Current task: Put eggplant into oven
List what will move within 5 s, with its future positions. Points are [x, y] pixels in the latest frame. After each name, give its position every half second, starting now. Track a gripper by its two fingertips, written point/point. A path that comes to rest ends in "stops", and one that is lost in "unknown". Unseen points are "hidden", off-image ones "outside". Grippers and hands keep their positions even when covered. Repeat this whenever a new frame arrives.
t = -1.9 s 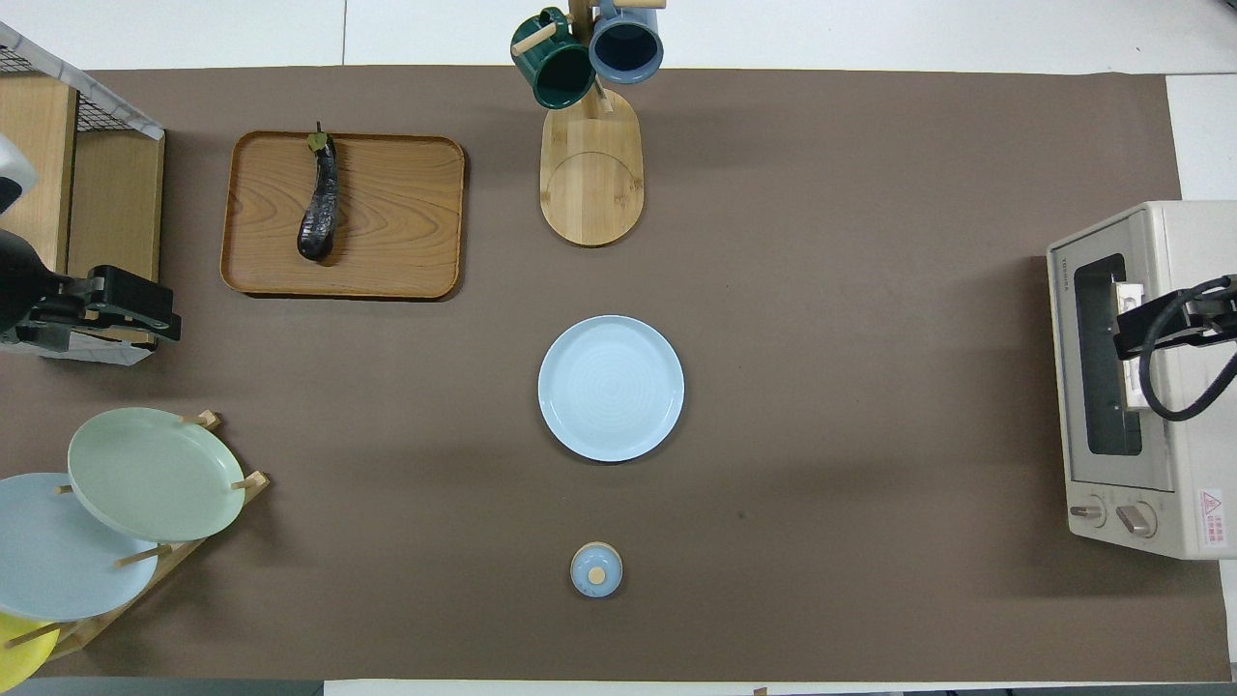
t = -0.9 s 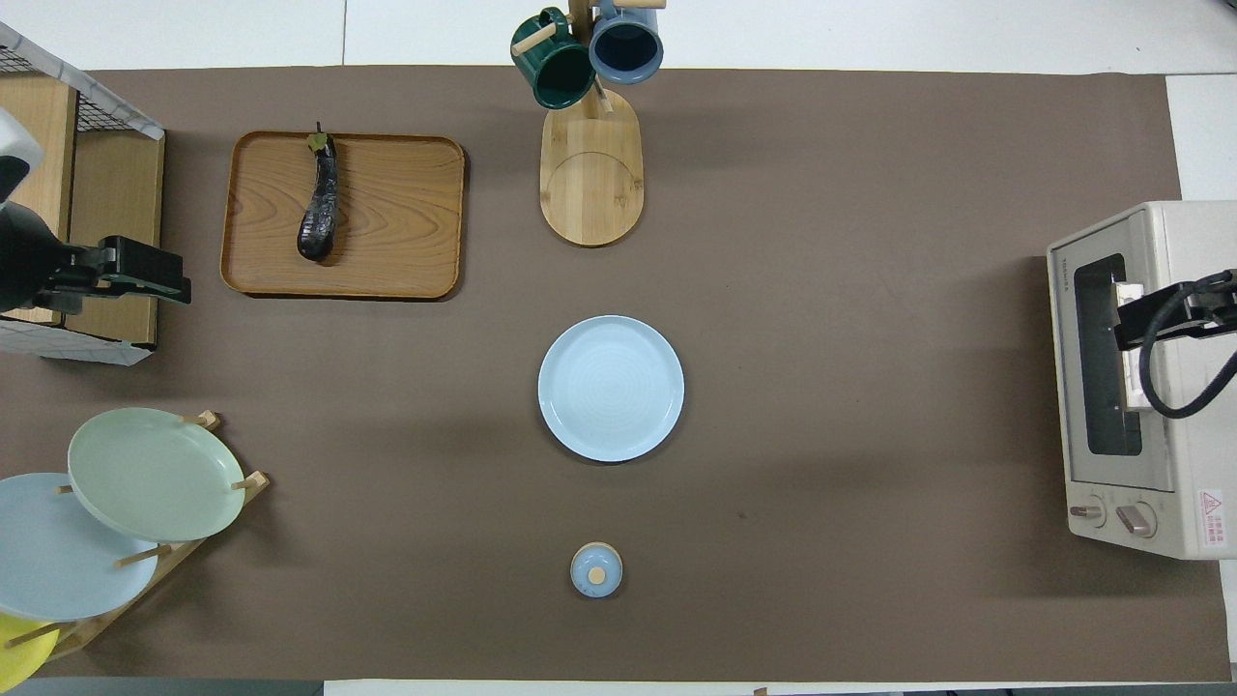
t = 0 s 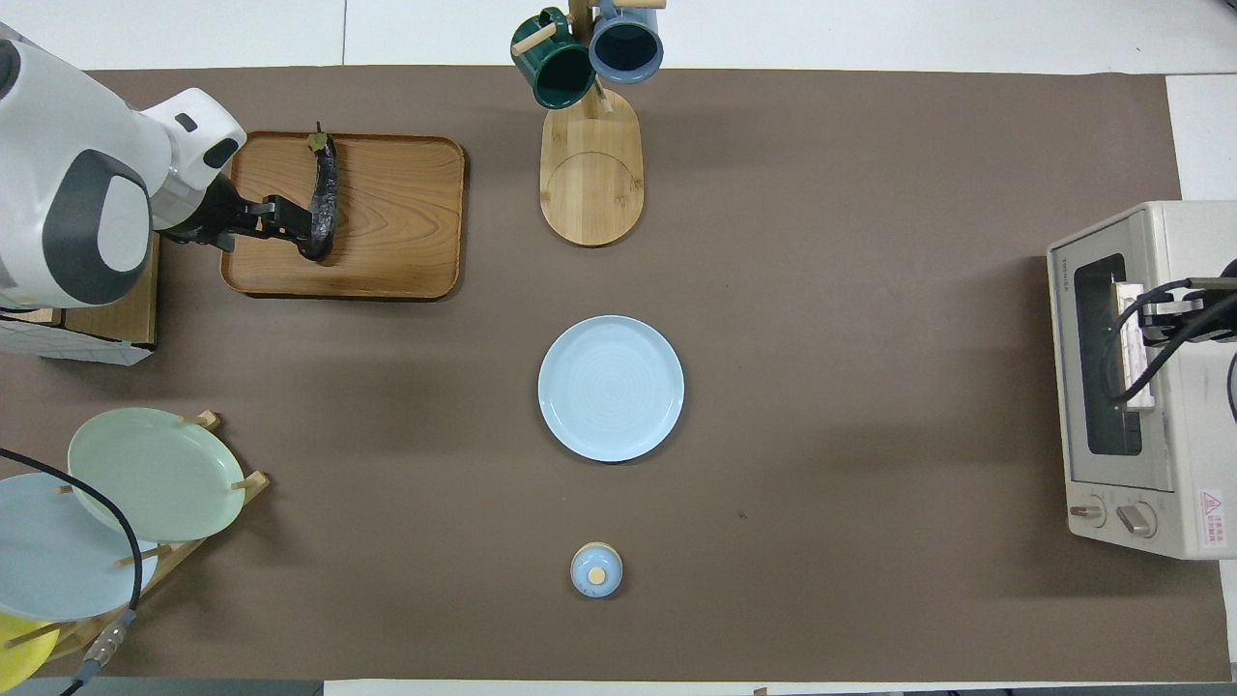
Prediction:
purple eggplant: [321, 197] [321, 197] [321, 197] [319, 196] [322, 197] [414, 260] [543, 334] [613, 379] [616, 386] stops
oven door with glass window: [1109, 352] [1109, 352] [1109, 352] [1089, 353] [1039, 356] [1011, 360] [1005, 361] stops
robot's left gripper: [303, 236]/[232, 239] [334, 231]/[269, 228] [342, 236]/[279, 226] [334, 239]/[303, 232] [315, 237]/[284, 233] [459, 320]/[424, 317] [616, 394]/[582, 390] [627, 418]/[595, 414] [623, 408]/[560, 403] [396, 301]/[320, 301] [244, 271]/[160, 276]
robot's right gripper: [1152, 335]/[1151, 335] [1127, 350]/[1126, 350] [1130, 354]/[1130, 354] [1096, 355]/[1095, 355] [989, 359]/[988, 359] [943, 361]/[942, 361] [924, 362]/[924, 362] [903, 354]/[902, 353] [862, 350]/[821, 347] [768, 329]/[702, 326] [595, 348]/[529, 345]

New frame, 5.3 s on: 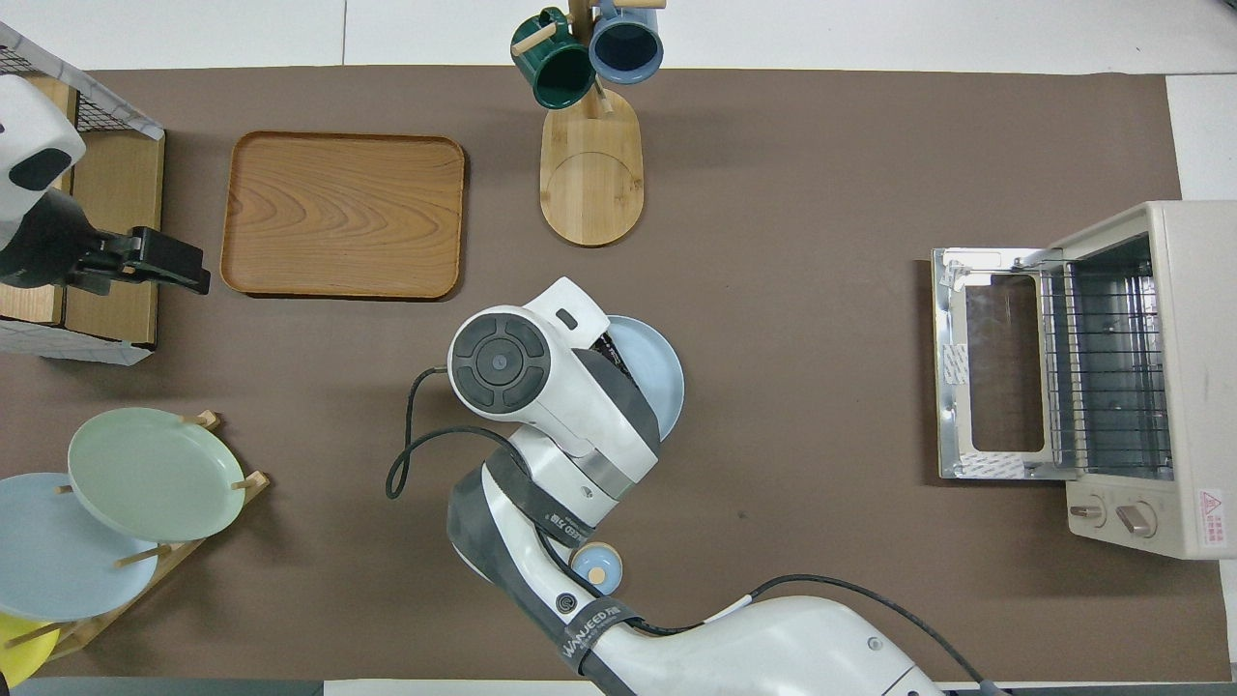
purple eggplant: [622, 385] [622, 385] [622, 385] [626, 390] [654, 391] [724, 356] hidden hidden hidden hidden hidden
light blue plate: [611, 389] [611, 389] [611, 389] [615, 394] [640, 395] [712, 364] hidden hidden hidden hidden hidden
robot's left gripper: [199, 278]/[106, 280] [181, 302]/[81, 300] [196, 319]/[99, 319] [171, 323]/[68, 322] [171, 323]/[68, 322] [171, 323]/[67, 322] [169, 318]/[65, 325] stops
robot's right gripper: [570, 365]/[506, 365] [578, 398]/[518, 404] [578, 404]/[533, 410] [567, 413]/[539, 418] [559, 416]/[555, 416] [634, 374]/[633, 374] [830, 333]/[828, 334] [986, 345]/[984, 345] [1014, 357]/[1012, 358] [1043, 363]/[1041, 364] [1051, 370]/[1037, 373]

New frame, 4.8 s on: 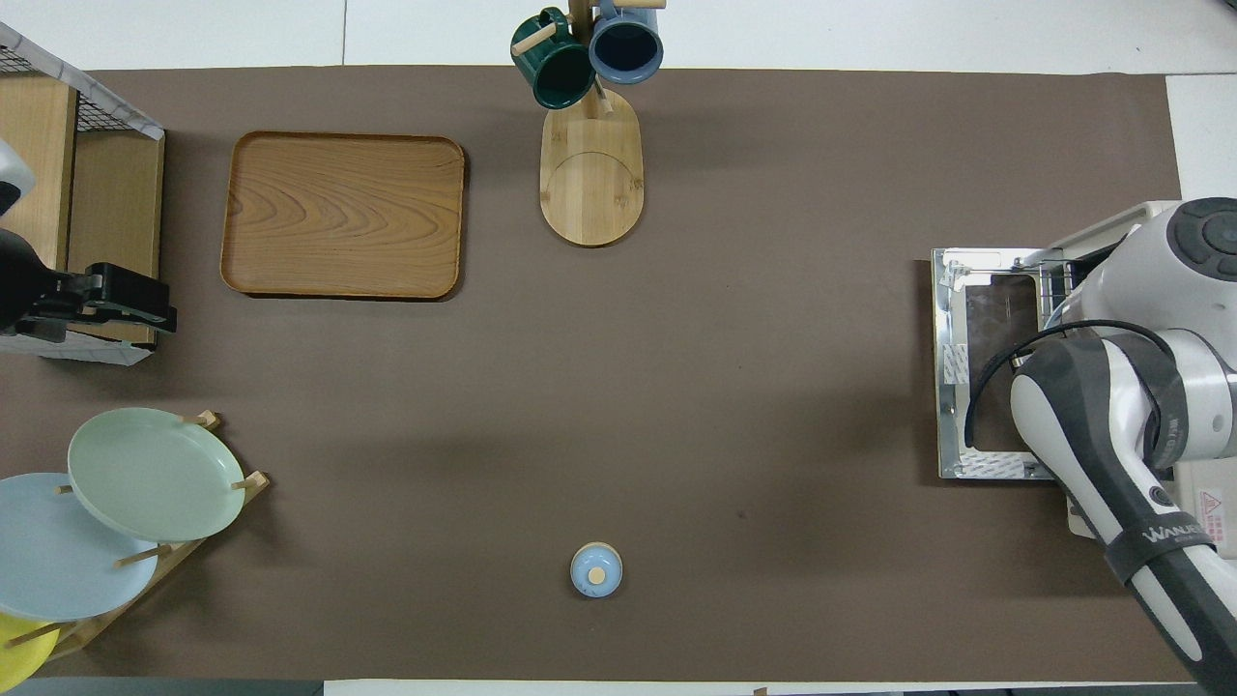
light blue plate: hidden hidden hidden [1107, 362] [1107, 362] [1107, 362] [1107, 362] [1133, 362] hidden [1162, 362] [1162, 362]
oven door with glass window: [1001, 362] [1001, 362] [1001, 362] [1001, 362] [1001, 362] [1001, 362] [1005, 362] [1048, 355] [1088, 352] [1097, 352] [1109, 352]
robot's right gripper: [1051, 370]/[1041, 372] [1029, 358]/[1008, 362] [930, 340]/[929, 340] [900, 349]/[900, 349] [905, 361]/[905, 361] [923, 359]/[923, 359] [927, 358]/[927, 358] [993, 339]/[992, 339] [1094, 333]/[1093, 333] [1138, 328]/[1133, 329] [1134, 333]/[1125, 334]

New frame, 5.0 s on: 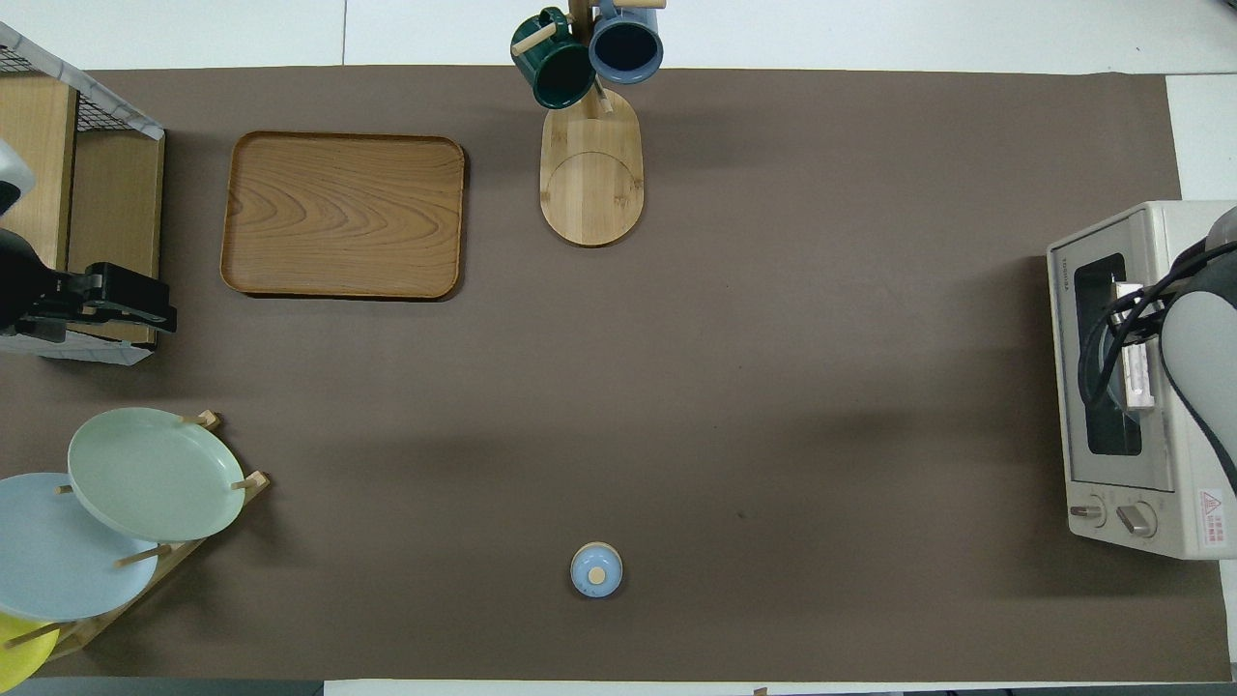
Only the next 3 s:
robot's right gripper: [1134, 333]/[1125, 334] [1191, 327]/[1172, 330] [1219, 339]/[1125, 346] outside/[1132, 344] outside/[1136, 335] stops

